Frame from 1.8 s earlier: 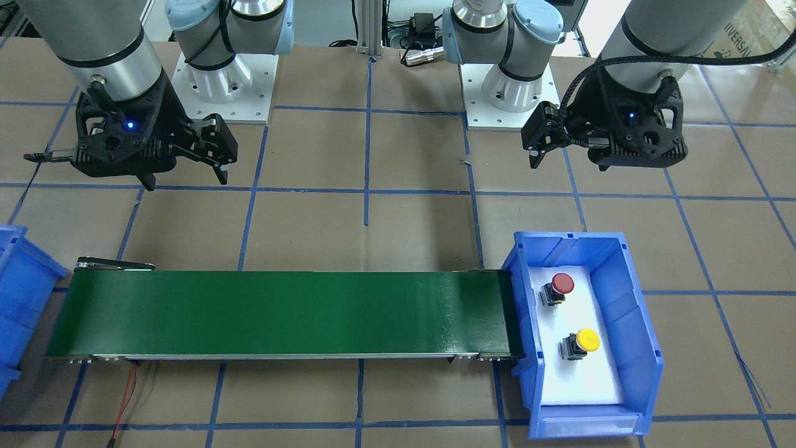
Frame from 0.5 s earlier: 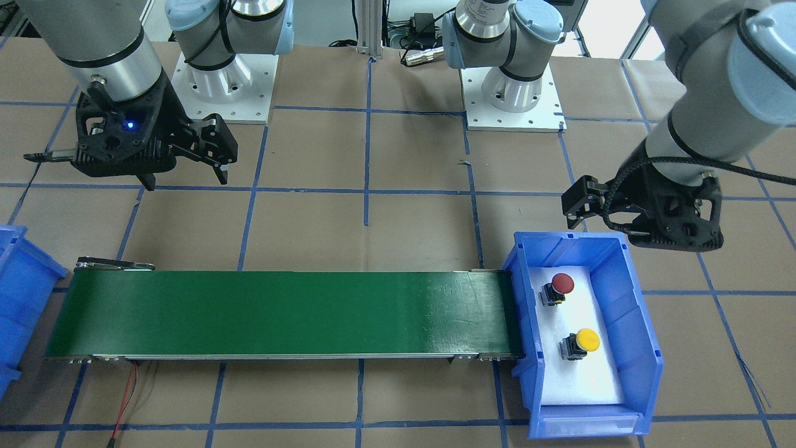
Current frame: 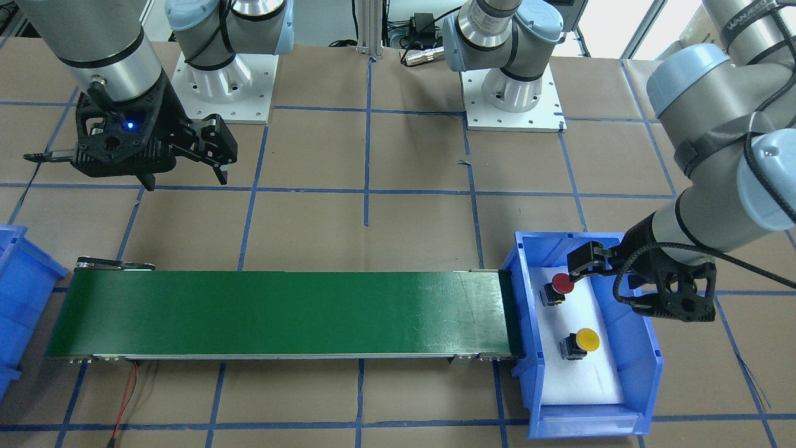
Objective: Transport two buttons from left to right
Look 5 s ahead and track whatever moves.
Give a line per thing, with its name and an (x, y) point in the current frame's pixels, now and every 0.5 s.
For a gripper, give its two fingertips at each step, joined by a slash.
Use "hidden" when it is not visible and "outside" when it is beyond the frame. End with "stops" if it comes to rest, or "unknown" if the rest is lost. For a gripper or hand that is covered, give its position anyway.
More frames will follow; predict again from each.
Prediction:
red push button: (557, 289) (557, 289) (557, 289) (557, 289) (557, 289) (555, 290) (547, 292) (539, 295) (518, 301) (487, 308) (456, 315)
robot's left gripper: (627, 282)/(573, 276) (604, 295)/(556, 289) (600, 287)/(554, 285) (591, 287)/(547, 287) (579, 289)/(550, 289) (576, 291)/(558, 291) (602, 288)/(581, 288) (575, 291)/(552, 289) (513, 310)/(490, 309) (479, 320)/(457, 318) (475, 315)/(444, 314)

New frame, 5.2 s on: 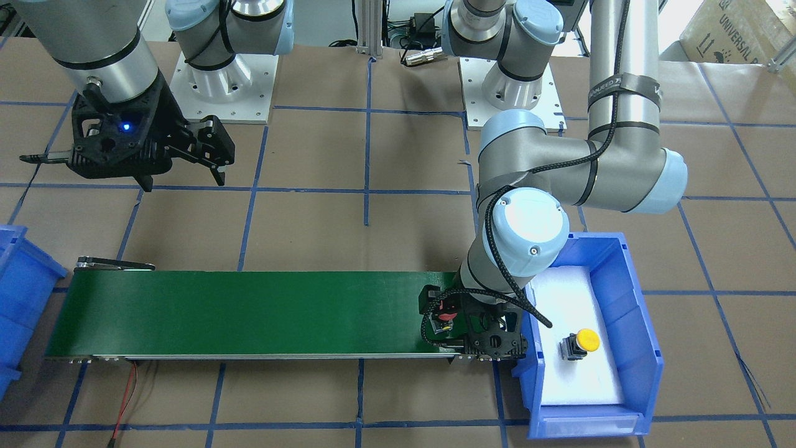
red push button: (443, 319) (435, 316) (427, 315) (419, 314) (412, 314) (404, 314) (396, 314) (388, 314) (380, 314) (372, 314) (365, 314)
yellow push button: (581, 343) hidden hidden (581, 343) (580, 341) (580, 339) (580, 337) (539, 317) (496, 298) (449, 310) (446, 313)
robot's left gripper: (484, 314)/(437, 314) (528, 332)/(474, 337) (600, 367)/(546, 371) (606, 359)/(556, 357) (613, 354)/(565, 353) (596, 348)/(567, 348) (590, 341)/(572, 340) (580, 318)/(560, 317) (503, 300)/(482, 298) (463, 309)/(443, 308) (462, 313)/(443, 313)
robot's right gripper: (223, 184)/(158, 189) (223, 183)/(158, 189) (222, 182)/(156, 191) (215, 186)/(154, 213) (182, 198)/(133, 242) (140, 215)/(97, 266) (120, 243)/(91, 298) (123, 268)/(104, 322) (119, 275)/(107, 326) stops

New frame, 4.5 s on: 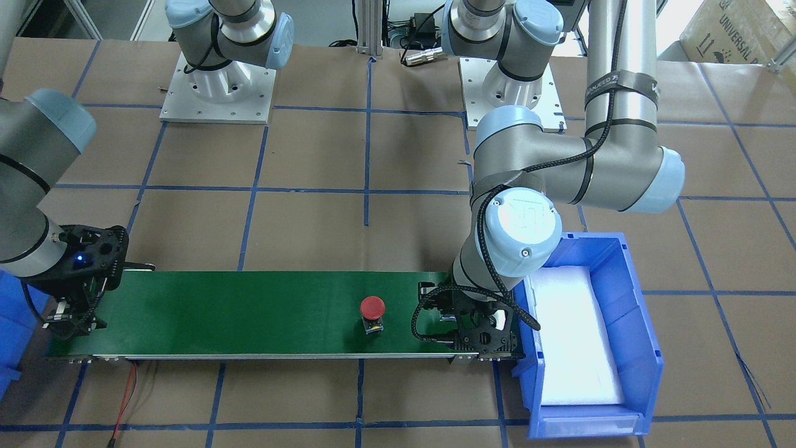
red push button: (372, 314) (364, 314) (357, 314) (349, 314) (341, 314) (333, 314) (325, 314) (316, 314) (309, 314) (301, 314) (293, 314)
yellow push button: (446, 311) (445, 314) (444, 316) (440, 316) (433, 314) (426, 312) (418, 312) (410, 312) (403, 312) (395, 312) (387, 312)
robot's left gripper: (462, 309)/(443, 308) (462, 314)/(443, 314) (478, 314)/(440, 317) (507, 303)/(451, 307) (589, 219)/(526, 217) (586, 198)/(525, 197) (585, 202)/(524, 202) (582, 206)/(521, 206) (579, 206)/(519, 206) (580, 197)/(520, 197) (577, 195)/(518, 196)

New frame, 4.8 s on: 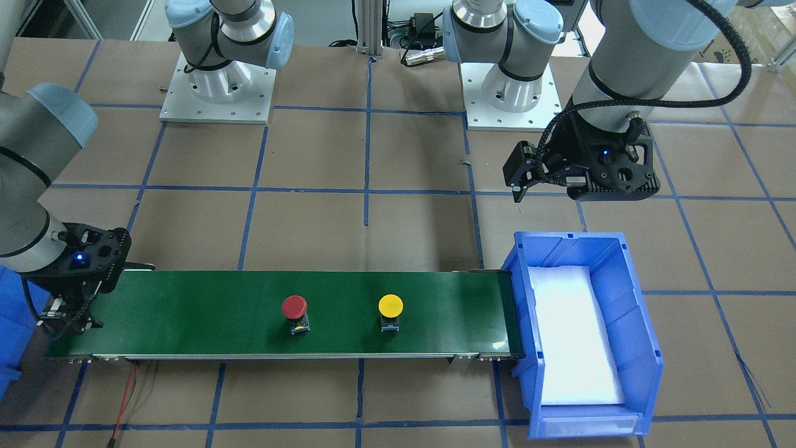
red push button: (296, 314) (287, 314) (279, 314) (270, 314) (262, 314) (254, 314) (246, 314) (237, 314) (229, 314) (220, 314) (212, 314)
yellow push button: (391, 312) (382, 312) (373, 312) (365, 312) (357, 312) (348, 312) (340, 312) (332, 312) (324, 312) (315, 312) (307, 312)
robot's left gripper: (577, 196)/(518, 197) (574, 191)/(515, 193) (573, 183)/(514, 184) stops

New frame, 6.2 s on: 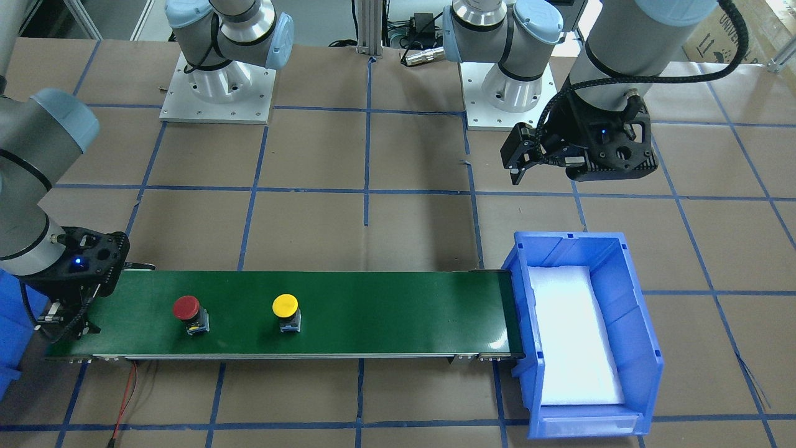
red push button: (190, 314) (182, 314) (173, 314) (164, 314) (155, 314) (146, 314) (138, 315) (130, 315) (121, 315) (109, 315) (82, 317)
yellow push button: (287, 312) (278, 312) (269, 312) (261, 312) (252, 312) (244, 312) (235, 312) (227, 313) (219, 313) (211, 314) (202, 314)
robot's right gripper: (117, 282)/(98, 331) (113, 283)/(95, 333) (114, 283)/(96, 333) (114, 284)/(97, 334) (115, 284)/(97, 334) (116, 283)/(99, 333) (117, 283)/(100, 333) (117, 283)/(101, 333) (117, 283)/(101, 333) (117, 284)/(101, 333) (111, 302)/(103, 328)

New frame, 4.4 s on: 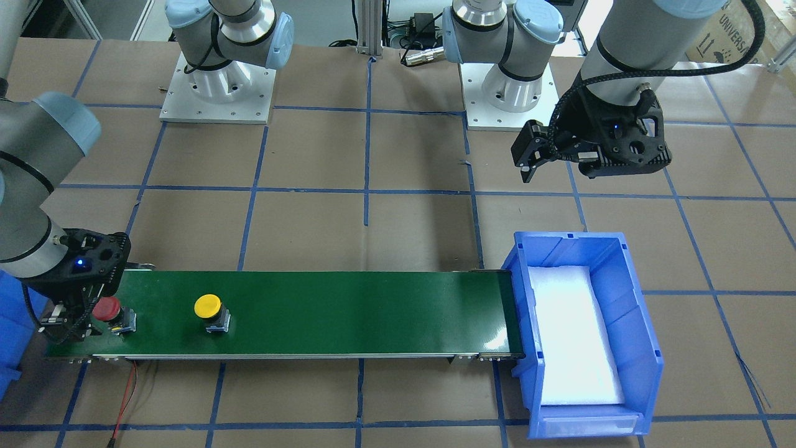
red push button: (114, 315) (88, 316) (61, 318) hidden hidden hidden hidden hidden hidden hidden hidden
yellow push button: (213, 314) (204, 314) (195, 314) (186, 314) (177, 314) (169, 314) (161, 314) (153, 314) (145, 314) (137, 314) (129, 315)
robot's right gripper: (117, 283)/(101, 333) (113, 295)/(102, 331) (100, 310)/(94, 329) outside outside outside outside outside outside (21, 289)/(8, 344) (80, 280)/(62, 332)

